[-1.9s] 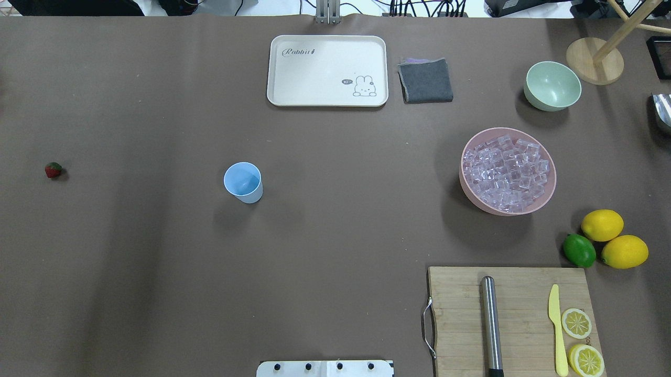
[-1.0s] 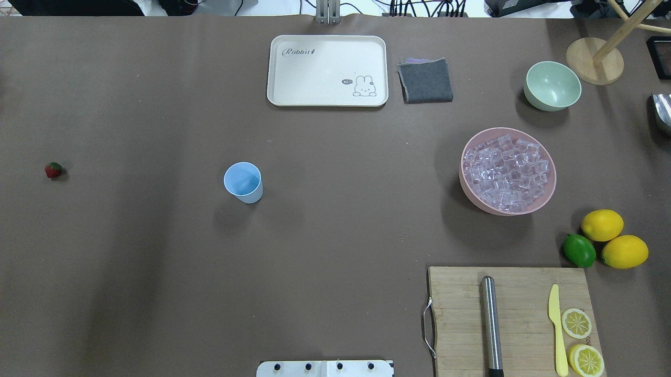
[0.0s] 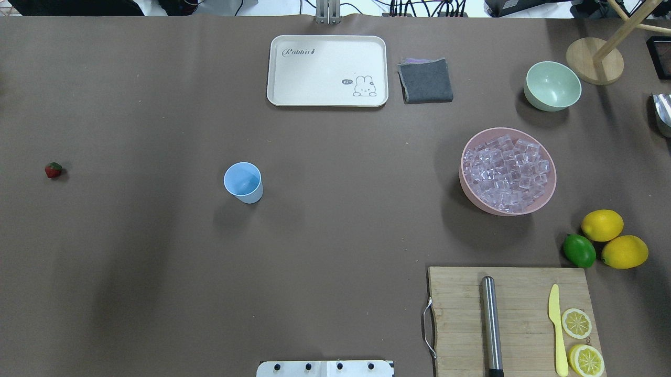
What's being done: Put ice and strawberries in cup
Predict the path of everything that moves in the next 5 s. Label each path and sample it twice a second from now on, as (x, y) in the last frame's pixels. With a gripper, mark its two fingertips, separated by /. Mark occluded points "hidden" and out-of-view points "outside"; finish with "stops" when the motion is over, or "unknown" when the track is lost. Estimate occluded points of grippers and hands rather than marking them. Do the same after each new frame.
clear ice cube: (486, 195) (486, 195) (486, 195) (486, 195) (486, 195) hidden (485, 199) (483, 187) (442, 173) (364, 171) (276, 182)
robot's right gripper: outside (573, 138)/(614, 142) (489, 153)/(531, 159) (474, 169)/(512, 180) (479, 183)/(511, 194) (478, 195)/(510, 205) (486, 202)/(499, 205) (490, 187)/(501, 191) (450, 166)/(461, 169) (363, 165)/(374, 168) (286, 177)/(298, 179)

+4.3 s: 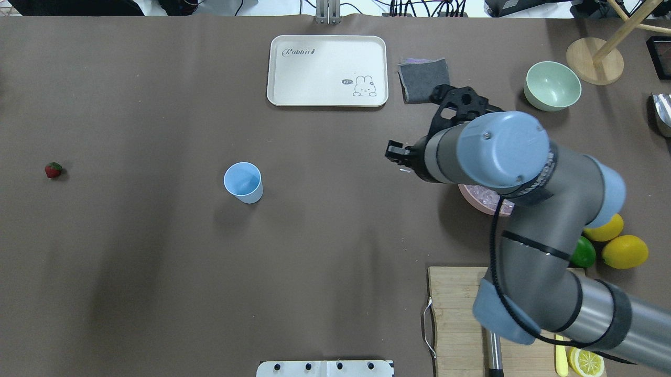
clear ice cube: (405, 167) (316, 177) (234, 187) hidden hidden hidden hidden hidden hidden hidden hidden
robot's right gripper: (402, 161)/(413, 164) (319, 172)/(330, 175) (257, 177)/(268, 180) (234, 167)/(245, 170) (232, 163)/(244, 167) (224, 155)/(265, 169) (294, 147)/(336, 158) (387, 145)/(432, 145) (454, 149)/(498, 143) (494, 168)/(531, 159) (502, 177)/(531, 171)

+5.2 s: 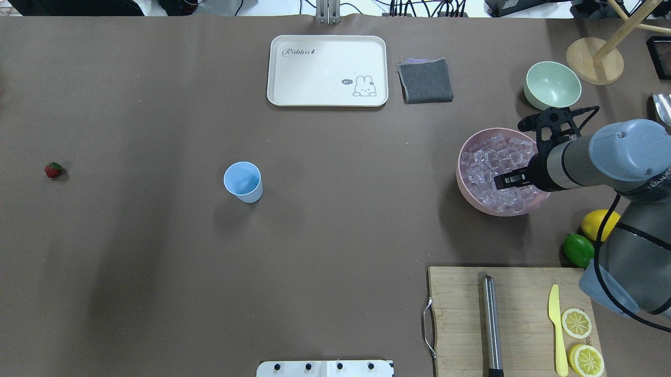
clear ice cube: (500, 199) (500, 199) (500, 199) (500, 199) (491, 191) (478, 181) (382, 165) (266, 181) hidden hidden hidden
robot's right gripper: (499, 183)/(526, 177) (493, 195)/(519, 190) (496, 200)/(519, 195) (495, 201)/(514, 197) (497, 199)/(506, 197) (472, 181)/(481, 179) (384, 160)/(394, 162) (277, 171)/(288, 173) (236, 168)/(247, 170) (226, 168)/(249, 173) (258, 166)/(302, 176)

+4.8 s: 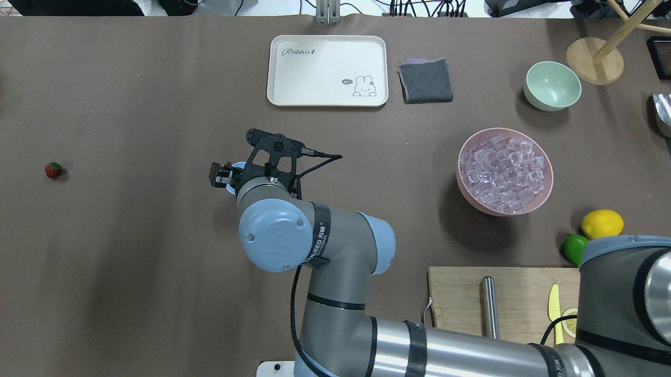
robot's right gripper: (232, 167)/(274, 177) (315, 160)/(358, 168) (393, 146)/(437, 146) (453, 154)/(494, 146) (498, 166)/(521, 155) (510, 174)/(528, 163) (502, 185)/(518, 178) (502, 192)/(517, 185) (500, 194)/(519, 186) (500, 197)/(520, 190) (499, 200)/(517, 193)

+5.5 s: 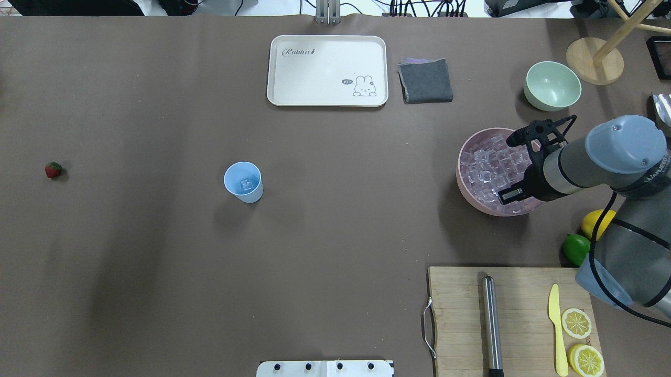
clear ice cube: (507, 198) (501, 189) (452, 173) (364, 165) hidden hidden hidden (239, 188) stops
robot's left gripper: outside outside outside outside outside outside outside outside outside outside outside/(10, 139)
robot's right gripper: (500, 200)/(512, 195) (498, 189)/(508, 185) (456, 165)/(468, 164) (360, 162)/(373, 164) (273, 165)/(286, 167) (233, 171)/(246, 175) (227, 168)/(254, 175) (278, 159)/(320, 169) (388, 149)/(431, 150) (504, 125)/(546, 115) (646, 122)/outside

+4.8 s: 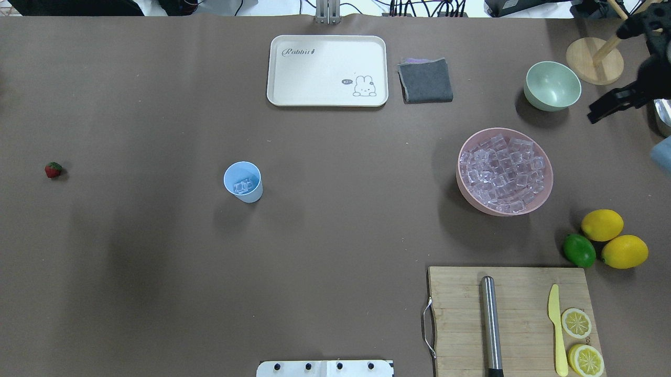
red strawberry: (53, 170) (53, 170) (53, 170) (53, 170) hidden hidden hidden hidden (112, 164) (191, 169) (230, 169)
robot's left gripper: outside outside/(23, 137) outside/(31, 145) (29, 157)/(63, 165) (39, 162)/(72, 171) (41, 165)/(67, 172) (46, 167)/(63, 172) (61, 166)/(72, 170) (107, 162)/(117, 162) (202, 169)/(210, 167) (231, 167)/(240, 163)
robot's right gripper: (595, 120)/(637, 106) outside outside outside stops

